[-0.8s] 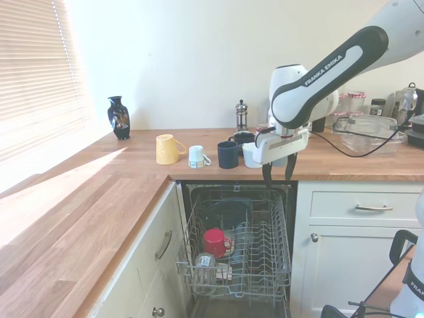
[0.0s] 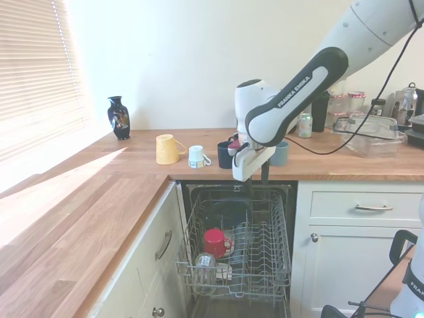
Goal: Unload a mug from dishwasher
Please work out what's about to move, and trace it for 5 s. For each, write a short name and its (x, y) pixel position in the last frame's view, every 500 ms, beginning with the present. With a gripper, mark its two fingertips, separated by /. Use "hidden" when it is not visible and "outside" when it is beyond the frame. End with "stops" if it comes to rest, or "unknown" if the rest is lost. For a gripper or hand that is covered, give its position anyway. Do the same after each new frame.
gripper: (262, 186)/(250, 199) (243, 196)/(232, 210) (231, 213)/(222, 228) (228, 223)/(220, 238) (223, 230)/(216, 246) (226, 237)/(220, 252) (227, 243)/(220, 259) (227, 244)/(220, 260) (227, 245)/(221, 258) (225, 246)/(222, 251) (224, 248)/(223, 249)

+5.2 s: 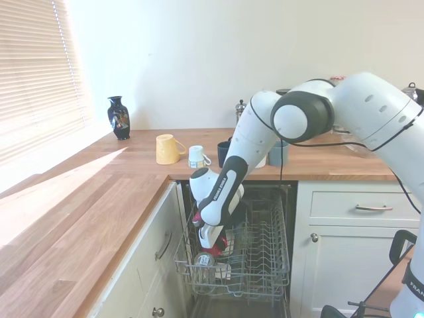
red mug: (213, 242) (212, 230) (211, 213) (212, 190) (216, 174) (222, 162) (217, 162) (214, 157) (213, 160) stops
gripper: (223, 247)/(223, 248) (223, 234)/(222, 235) (222, 214)/(221, 216) (222, 191)/(222, 192) (227, 173)/(226, 174) (233, 169)/(232, 170) (228, 167)/(227, 168) (226, 162)/(225, 162) (224, 166)/(223, 167) stops

